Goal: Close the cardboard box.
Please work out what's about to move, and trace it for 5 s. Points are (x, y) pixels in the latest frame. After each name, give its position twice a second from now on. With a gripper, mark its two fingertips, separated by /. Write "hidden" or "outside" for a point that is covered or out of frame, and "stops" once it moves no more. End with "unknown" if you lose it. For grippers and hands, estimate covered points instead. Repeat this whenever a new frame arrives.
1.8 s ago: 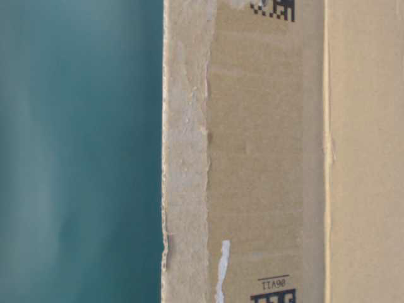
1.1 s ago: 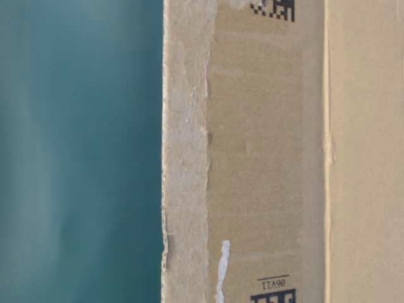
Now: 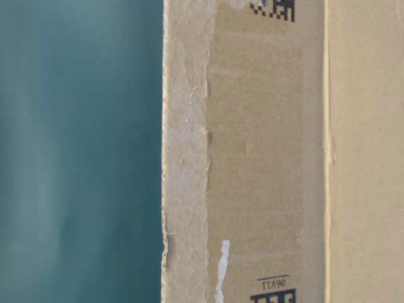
cardboard box: (290, 151) (290, 151) (290, 151) (290, 151) (290, 151) (290, 151) (290, 151) (290, 151) (290, 151) (291, 152) (306, 152)
left gripper: outside outside outside (264, 252)/(264, 252) (256, 187)/(256, 187) (260, 143)/(260, 143) (259, 132)/(259, 132) (257, 129)/(257, 129) (256, 129)/(256, 129) (256, 129)/(256, 129) (260, 129)/(258, 127)
right gripper: outside outside outside (265, 25)/(265, 25) (265, 25)/(265, 25) (265, 25)/(265, 25) (230, 44)/(227, 45) (180, 69)/(174, 73) outside outside (247, 38)/(239, 42)

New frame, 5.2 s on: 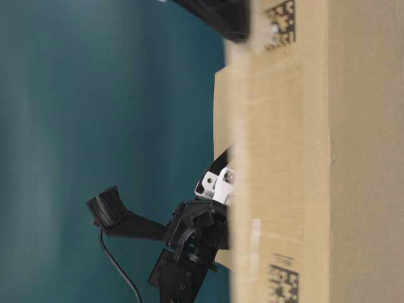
cardboard box: (312, 153) (317, 154) (308, 154) (308, 154) (308, 154) (303, 154) (301, 154) (320, 154) (329, 154) stops
left gripper: (262, 129)/(259, 127) (263, 129)/(259, 126) (206, 123)/(202, 120) (142, 157)/(138, 154) (211, 170)/(210, 169) (202, 158)/(200, 157) (190, 158)/(187, 155) (237, 177)/(234, 174) (263, 192)/(259, 187) (270, 195)/(265, 190) (252, 201)/(246, 195)
right gripper: (247, 38)/(239, 42) (290, 54)/(281, 59) (290, 54)/(281, 59) (290, 54)/(281, 59) (290, 54)/(281, 59) (290, 54)/(281, 59) (290, 54)/(281, 59) (290, 54)/(280, 60) (286, 55)/(277, 60) (279, 59)/(270, 65) (277, 61)/(268, 66)

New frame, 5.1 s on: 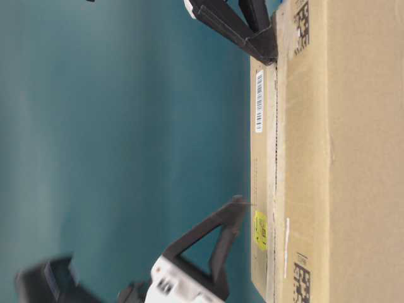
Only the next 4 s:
left gripper: (246, 202)/(241, 197) (237, 251)/(226, 246) (267, 254)/(256, 249) (278, 254)/(268, 249) stops

